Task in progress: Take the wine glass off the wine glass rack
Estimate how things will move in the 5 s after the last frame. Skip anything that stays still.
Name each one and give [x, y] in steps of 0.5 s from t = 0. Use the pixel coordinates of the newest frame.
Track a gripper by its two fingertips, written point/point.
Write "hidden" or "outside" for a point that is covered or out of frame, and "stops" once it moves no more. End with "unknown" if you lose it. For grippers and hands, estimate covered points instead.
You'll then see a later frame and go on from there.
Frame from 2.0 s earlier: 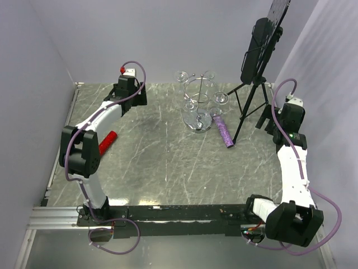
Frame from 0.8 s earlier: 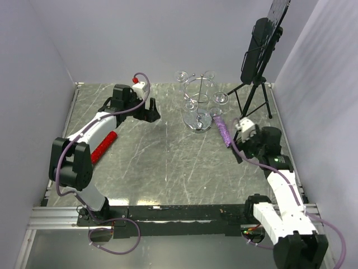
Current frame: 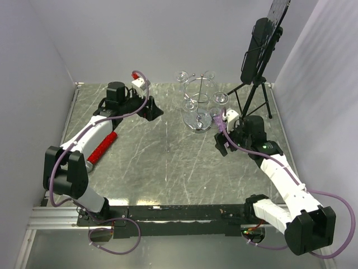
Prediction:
robot's left gripper: [153, 104]/[163, 112] [161, 105]/[170, 116] [175, 111]/[181, 124] [183, 110]/[190, 122] [185, 110]/[191, 122] [189, 109]/[195, 120] [190, 109]/[195, 116] [191, 109]/[194, 113] [193, 111]/[193, 111] [191, 113]/[191, 113] [189, 116]/[189, 116]
robot's right gripper: [216, 145]/[229, 134] [226, 132]/[242, 126] [242, 137]/[261, 135] [245, 137]/[265, 134] stops

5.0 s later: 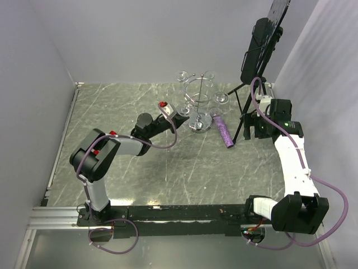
clear wine glass: [185, 119] [160, 125] [134, 132] [134, 138] [137, 140] [140, 143] [140, 142] [140, 142] [141, 142] [149, 142] [184, 144]
robot's left gripper: [189, 116]/[189, 116] [161, 119]/[161, 119] [132, 115]/[132, 115] [141, 128]/[141, 128] [144, 137]/[144, 136] [145, 136]/[145, 135] [145, 136]/[145, 136] [145, 136]/[145, 136] [145, 138]/[145, 135] [144, 144]/[144, 129] [139, 142]/[138, 128]
robot's right gripper: [245, 134]/[264, 132] [248, 130]/[267, 127] [239, 135]/[259, 131] [216, 153]/[228, 134] [180, 158]/[181, 137] [161, 153]/[160, 132] [146, 154]/[142, 133] [143, 156]/[136, 137] [143, 153]/[137, 137] [152, 153]/[149, 136] [185, 136]/[192, 120]

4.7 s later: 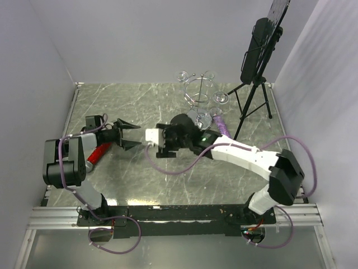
clear wine glass: [159, 142] [198, 145] [192, 142] [147, 117] stops
robot's left gripper: [141, 142]/[141, 128] [137, 142]/[137, 128] [128, 137]/[130, 124] [95, 135]/[96, 123] [97, 143]/[100, 131] [98, 145]/[100, 132] [97, 144]/[101, 131] [104, 132]/[114, 127] [100, 123]/[114, 122] [95, 75]/[114, 80] [96, 73]/[115, 79]
robot's right gripper: [160, 150]/[161, 133] [202, 139]/[212, 124] [190, 147]/[198, 133] [140, 117]/[149, 105] [136, 118]/[146, 107] [134, 116]/[146, 104] [133, 102]/[147, 89] [181, 127]/[194, 112] [225, 130]/[242, 125] [237, 129]/[253, 130] [238, 131]/[252, 126]

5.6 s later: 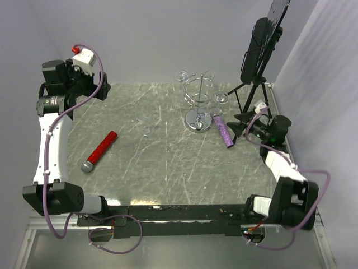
clear wine glass: [218, 107] [218, 107] [218, 107] [218, 107] [217, 109] [217, 109] [220, 106] [224, 107] [227, 116] [230, 126] [225, 127]
robot's left gripper: [90, 78]/[110, 86] [83, 77]/[104, 86] [82, 77]/[103, 86] [81, 78]/[103, 87] [81, 78]/[102, 87] [82, 80]/[103, 89] [82, 80]/[104, 88] [83, 78]/[105, 87] [105, 80]/[124, 93] [162, 112]/[169, 135] [188, 122]/[189, 141]
robot's right gripper: [227, 122]/[234, 115] [216, 110]/[222, 103] [216, 108]/[221, 102] [214, 105]/[218, 101] [215, 104]/[217, 102] [216, 104]/[217, 103] [220, 101]/[221, 100] [225, 102]/[226, 101] [231, 109]/[233, 108] [233, 115]/[234, 115] [229, 122]/[229, 123]

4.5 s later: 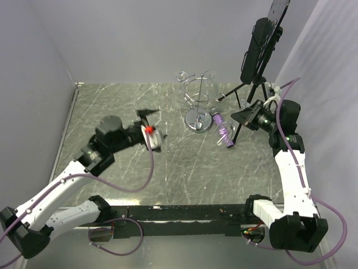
clear wine glass: [230, 126] [225, 127] [221, 132] [217, 137] [216, 140] [215, 142] [214, 144] [205, 148] [178, 148] [134, 148] [113, 126]
red glitter microphone: hidden [100, 151] [100, 151] [100, 151] [100, 151] [100, 151] [100, 151] [100, 151] [100, 151] hidden [91, 147]
robot's left gripper: [159, 110]/[167, 133] [186, 122]/[187, 142] [200, 132]/[198, 149] [207, 133]/[203, 151] [211, 136]/[207, 153] [212, 139]/[209, 154] [213, 140]/[210, 153] [210, 143]/[207, 158] [191, 140]/[192, 159] [134, 131]/[144, 145] [97, 118]/[112, 122]
robot's right gripper: [232, 115]/[233, 115] [229, 121]/[229, 122] [224, 131]/[224, 132] [221, 130]/[221, 132] [220, 134]/[220, 135] [219, 135]/[219, 136] [219, 135]/[219, 137] [222, 130]/[223, 147] [230, 133]/[233, 150] [239, 133]/[243, 149] [240, 131]/[246, 148]

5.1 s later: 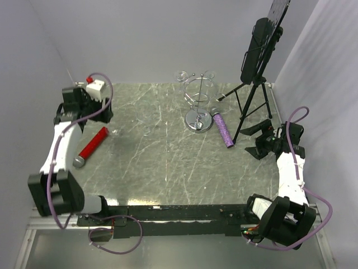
clear wine glass: [110, 122] [116, 108] [119, 107] stops
red glitter microphone: [91, 147] [79, 139] hidden hidden [70, 133] [68, 131] [69, 132] [71, 134] stops
robot's left gripper: [98, 109]/[112, 114] [106, 98]/[119, 102] [109, 98]/[124, 103] [102, 90]/[120, 94] [90, 80]/[112, 85] [139, 82]/[153, 93] [150, 69]/[163, 75] [148, 66]/[161, 71] [125, 62]/[138, 65] [120, 66]/[134, 69] [119, 66]/[133, 69]
robot's right gripper: [241, 131]/[246, 148] [243, 132]/[249, 149] [244, 133]/[249, 149] [244, 132]/[250, 147] [236, 127]/[250, 131] [228, 127]/[242, 118] [223, 115]/[231, 107] [196, 102]/[204, 92] [185, 103]/[191, 96] [188, 103]/[192, 97] [191, 105]/[192, 102]

